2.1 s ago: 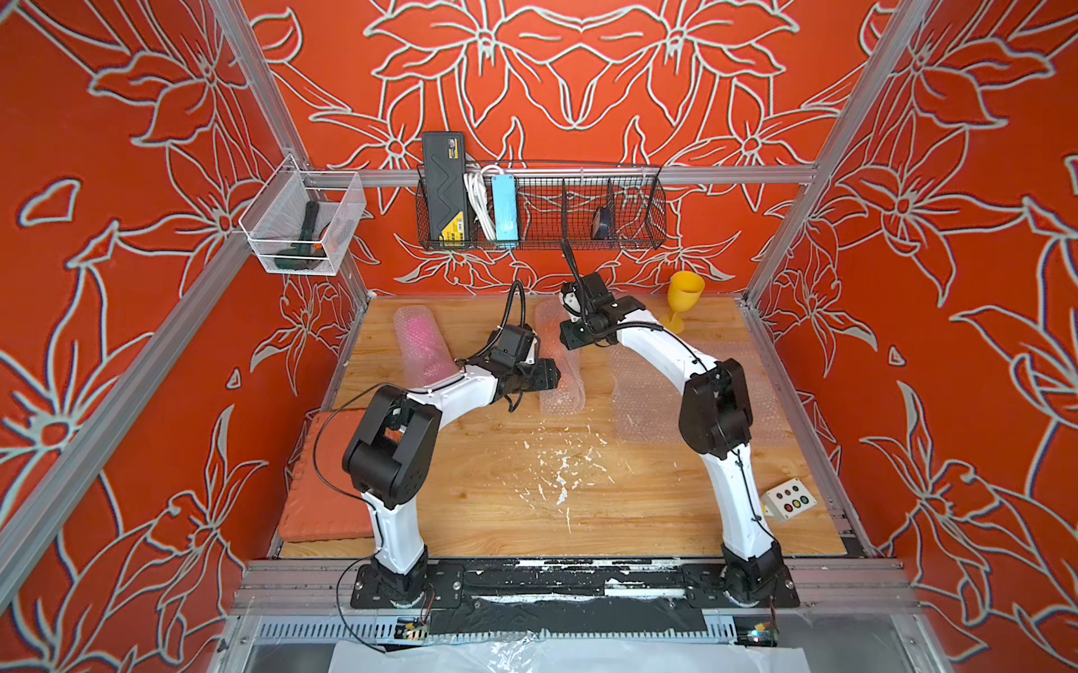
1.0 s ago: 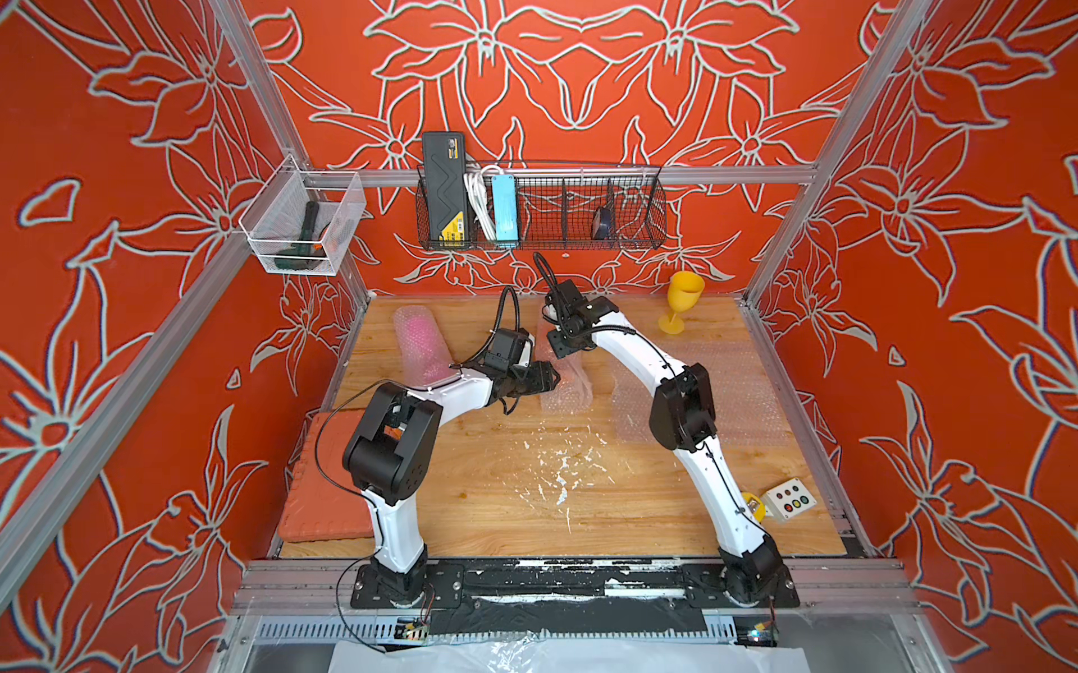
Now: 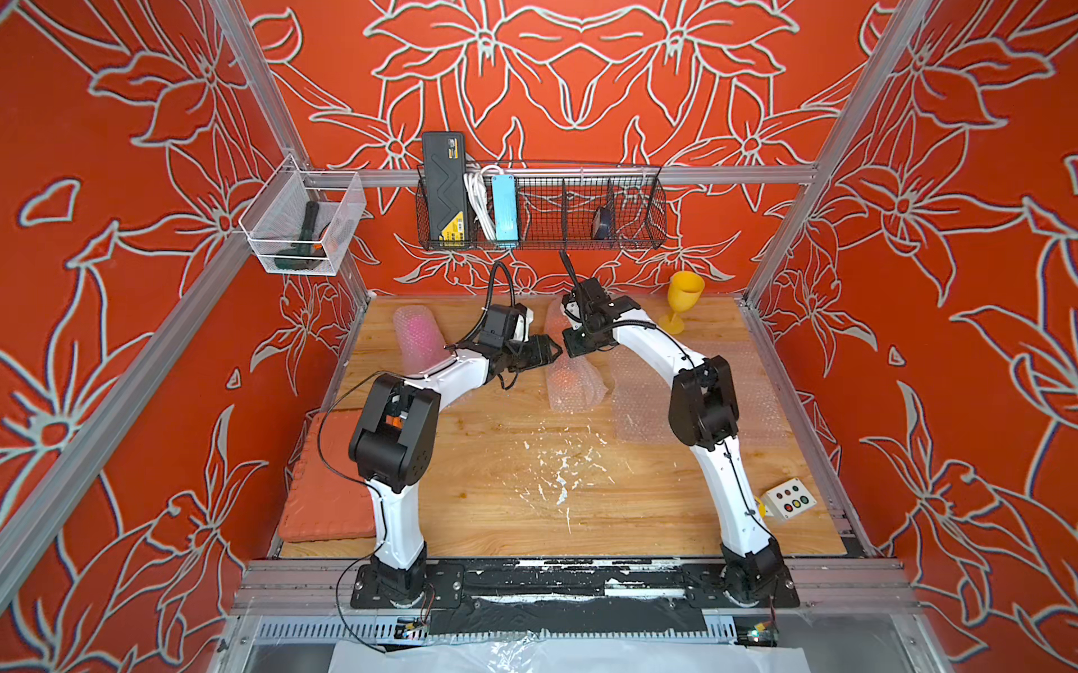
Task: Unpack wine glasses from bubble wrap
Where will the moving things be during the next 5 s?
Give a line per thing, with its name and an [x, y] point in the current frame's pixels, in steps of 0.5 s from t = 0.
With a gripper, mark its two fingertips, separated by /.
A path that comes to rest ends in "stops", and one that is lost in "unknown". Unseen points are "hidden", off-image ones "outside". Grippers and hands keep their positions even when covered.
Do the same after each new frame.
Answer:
orange wine glass: [564, 348] [563, 347] [562, 346] [561, 345] [559, 345] [544, 345] stops
left gripper: [559, 345]/[559, 355] [555, 351]/[554, 360] [551, 357]/[550, 366] [547, 362]/[546, 370] [544, 360]/[542, 368] [527, 360]/[526, 367] [532, 363]/[531, 370] [531, 350]/[527, 357] [534, 352]/[531, 358] [544, 341]/[541, 354] [556, 348]/[554, 362]
right gripper: [566, 348]/[571, 357] [570, 348]/[575, 355] [573, 347]/[578, 354] [578, 347]/[583, 353] [581, 348]/[586, 355] [593, 352]/[598, 358] stops

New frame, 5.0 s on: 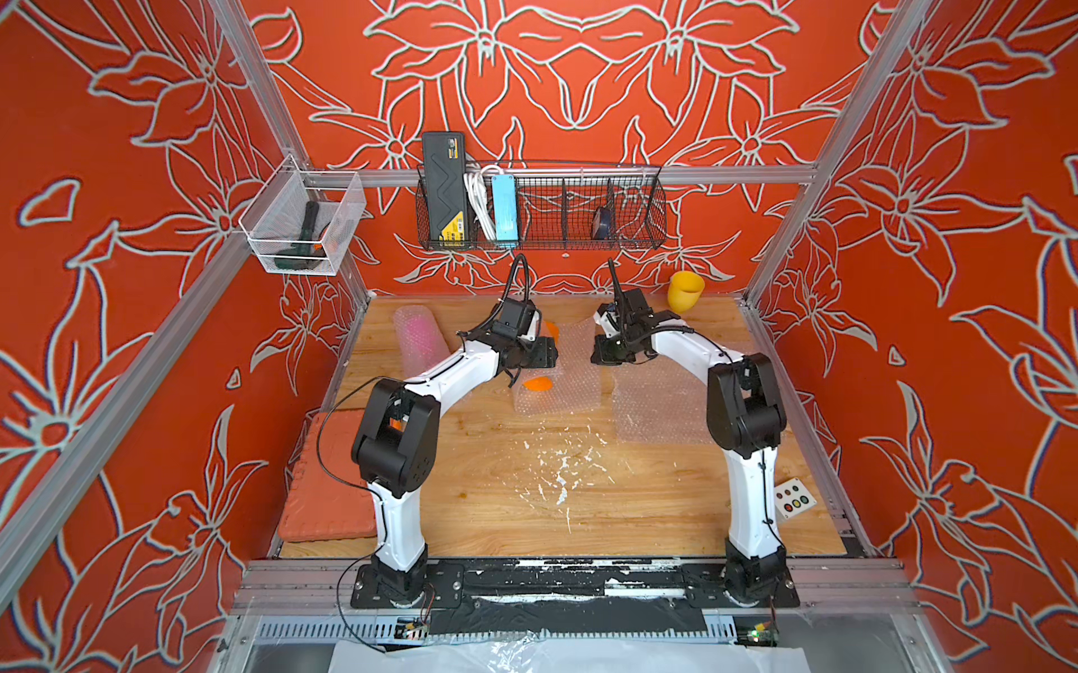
clear bubble wrap sheet: [554, 362] [554, 363] [552, 367] [547, 373] [545, 377] stops
left gripper: [556, 348]/[554, 362] [558, 352]/[555, 367] [538, 361]/[535, 374] [501, 377]/[497, 387] [494, 389]/[489, 399] [489, 387]/[485, 398] [486, 381]/[482, 393] [488, 364]/[488, 380] [486, 375]/[487, 390] [486, 381]/[488, 396] [490, 383]/[491, 399]
right gripper: [591, 358]/[596, 365] [591, 358]/[596, 365] [594, 360]/[599, 366] [598, 363]/[603, 369] [599, 368]/[604, 375] [595, 372]/[602, 379] [596, 375]/[603, 381] [588, 358]/[594, 367] [552, 368]/[558, 378] [536, 372]/[542, 382] [531, 373]/[539, 382]

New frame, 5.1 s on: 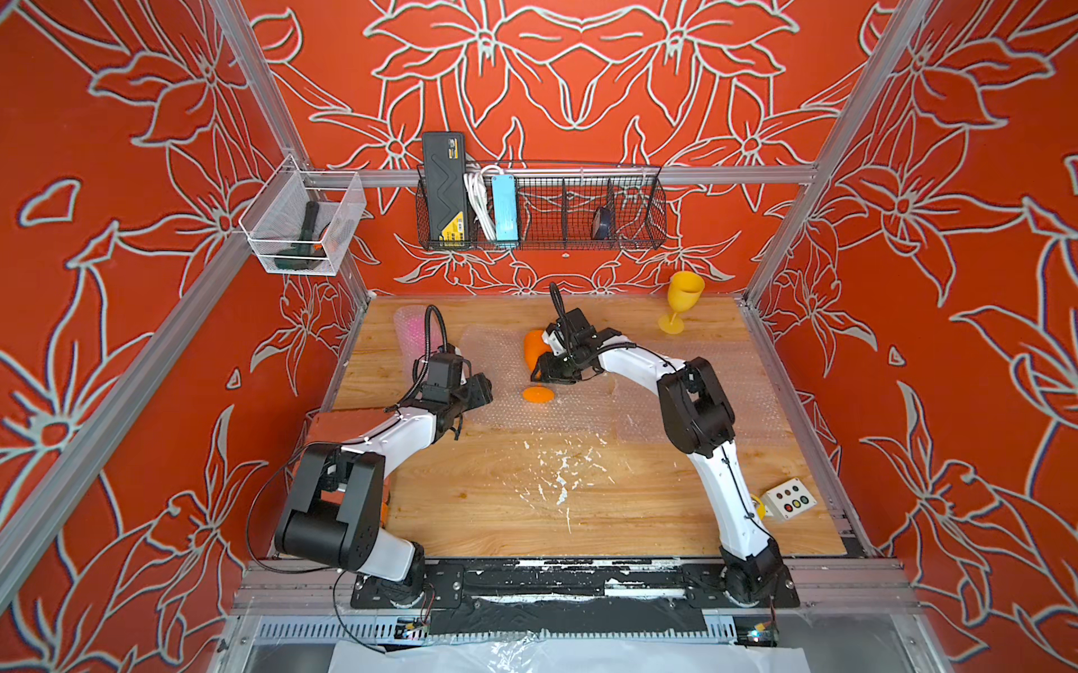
orange wine glass: [537, 363] [541, 363] [543, 362] [544, 363] [546, 363] [554, 351] [613, 328] [688, 320] [714, 312] [724, 303] [727, 299]
right gripper: [531, 374]/[539, 382] [531, 362]/[540, 372] [530, 340]/[539, 353] [528, 345]/[539, 356] [530, 347]/[540, 357] [538, 335]/[548, 349] [599, 314]/[607, 333] [675, 307]/[681, 329] [698, 297]/[705, 318] [705, 287]/[713, 308] [711, 289]/[721, 309]

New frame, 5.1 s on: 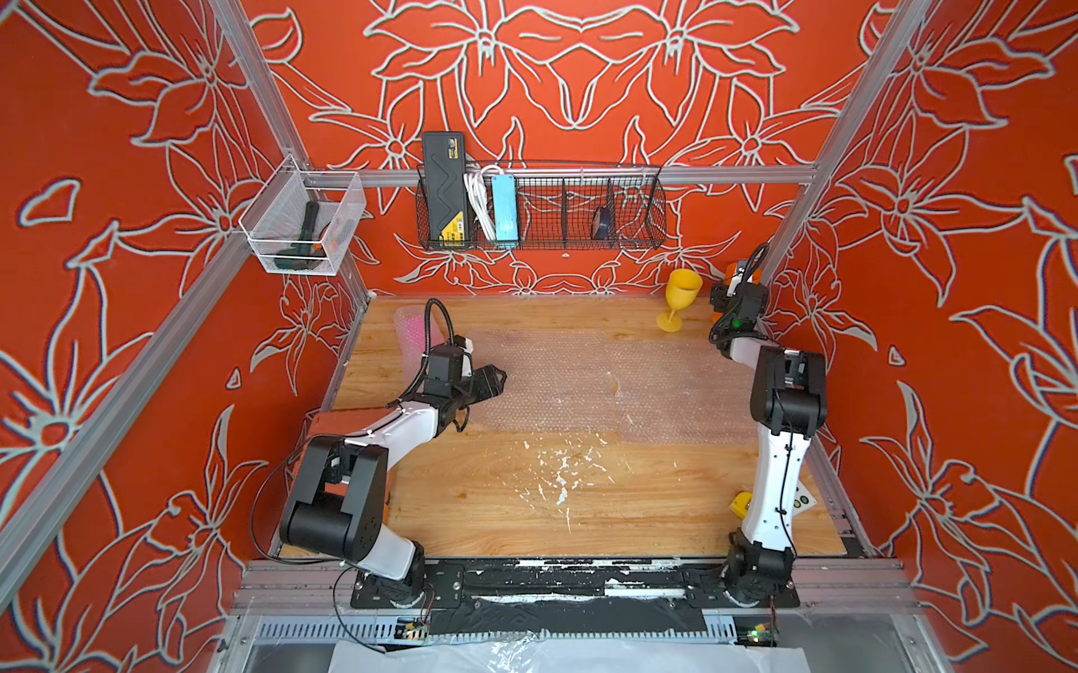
left gripper: [505, 372]/[502, 392] [505, 374]/[502, 392] [505, 374]/[502, 392] [505, 373]/[502, 392] [505, 370]/[501, 390] [500, 366]/[498, 386] [481, 357]/[483, 375] [467, 358]/[471, 372] [452, 359]/[458, 371] [434, 359]/[441, 372] [424, 363]/[430, 375]
right gripper: [712, 289]/[723, 310] [707, 290]/[719, 309] [704, 298]/[718, 313] [708, 299]/[720, 315] [706, 299]/[717, 317] [677, 311]/[687, 330] [587, 355]/[593, 373] [543, 395]/[552, 407] [541, 410]/[551, 421] stops

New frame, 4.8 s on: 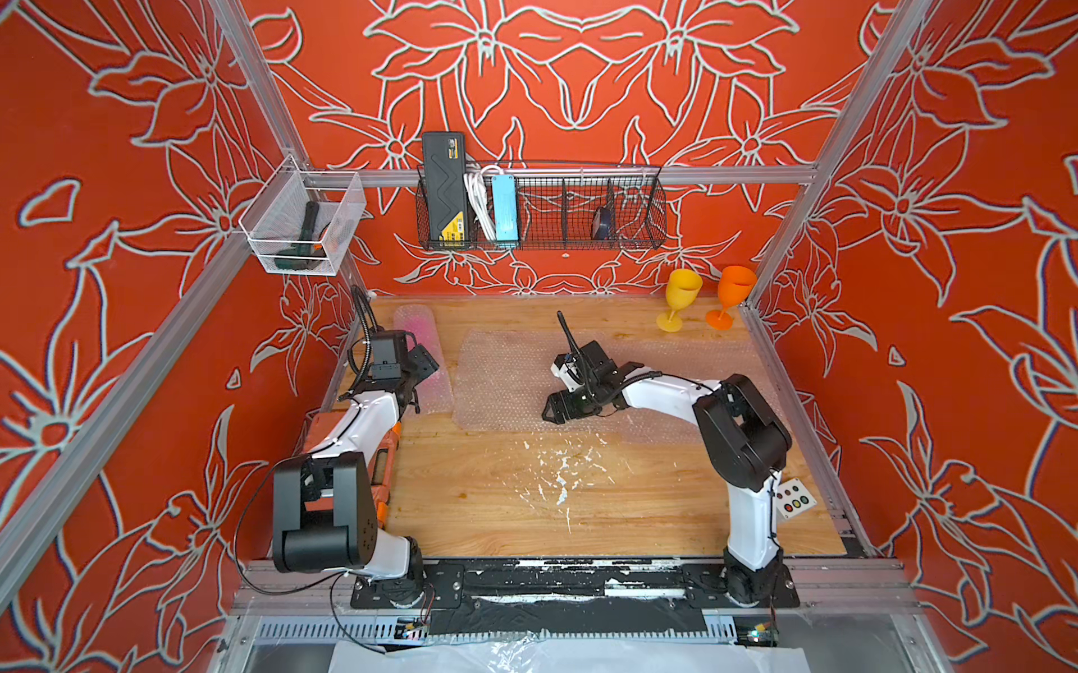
clear bubble wrap sheet: [537, 380] [537, 380] [537, 380] [537, 380] [537, 380] [537, 380] [537, 380] [537, 380] [536, 374] [535, 347] [551, 337]
bubble-wrapped pink glass: [423, 357] [423, 357] [423, 357] [418, 357] [413, 358] [406, 360] [398, 365] [415, 374] [422, 381] [427, 384] [434, 386]
left gripper: [431, 355]/[438, 368] [413, 375]/[418, 385] [423, 374]/[429, 384] [416, 375]/[421, 385] [411, 370]/[416, 380] [413, 368]/[418, 379] [413, 358]/[421, 372] [417, 364]/[427, 382] [422, 369]/[431, 388] [427, 372]/[433, 392] [434, 376]/[437, 396]
right gripper: [542, 412]/[552, 422] [539, 412]/[549, 422] [539, 412]/[549, 422] [539, 412]/[549, 422] [539, 412]/[549, 422] [539, 412]/[549, 422] [539, 412]/[549, 422] [537, 399]/[548, 409] [530, 391]/[540, 403] [523, 369]/[533, 381] [539, 351]/[549, 363]

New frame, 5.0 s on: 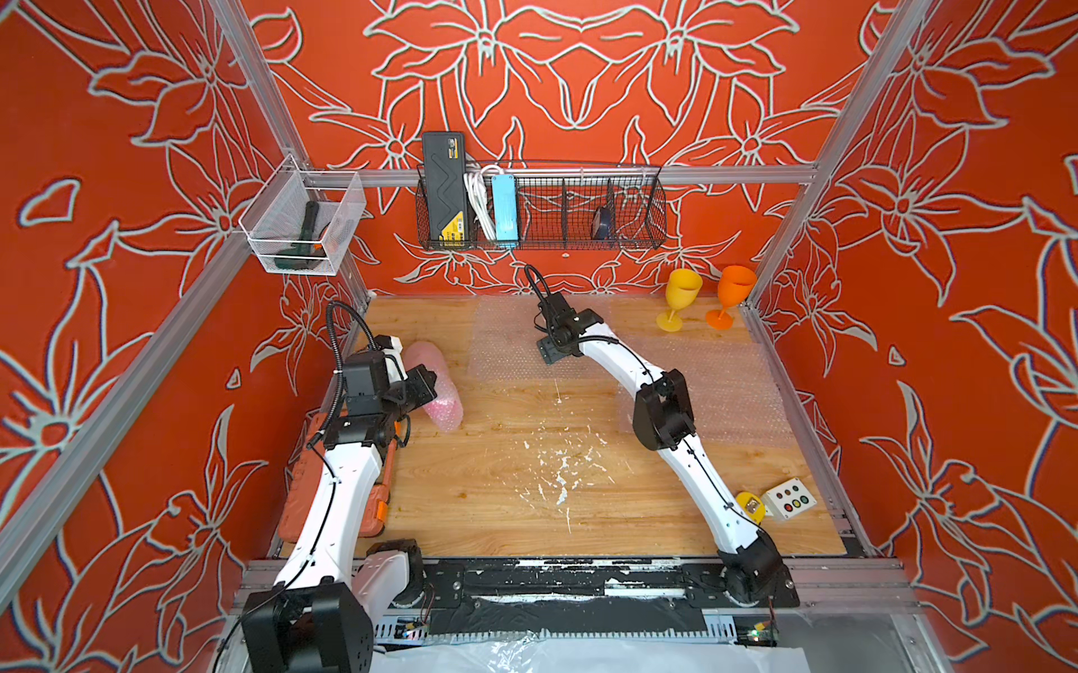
bubble-wrapped pink glass: [433, 385] [448, 399] [472, 426] [461, 399] [468, 401] [475, 403] [489, 418] [503, 447] [536, 465] [546, 459] [546, 454]
left gripper: [433, 375]/[436, 395] [453, 389]/[450, 409] [487, 422]/[482, 441] [463, 390]/[463, 414] [470, 392]/[464, 416] [476, 393]/[466, 419] [487, 406]/[470, 431] [503, 436]/[481, 458] [544, 468]/[523, 484] [558, 475]/[542, 491] [564, 454]/[549, 474]
right gripper: [539, 352]/[549, 363] [534, 340]/[544, 353] [554, 335]/[564, 350] [539, 374]/[549, 385] [530, 363]/[540, 375] [521, 352]/[530, 365] [523, 346]/[532, 359] [555, 358]/[564, 371] [571, 376]/[581, 387] [579, 391]/[591, 402] [579, 405]/[591, 417]

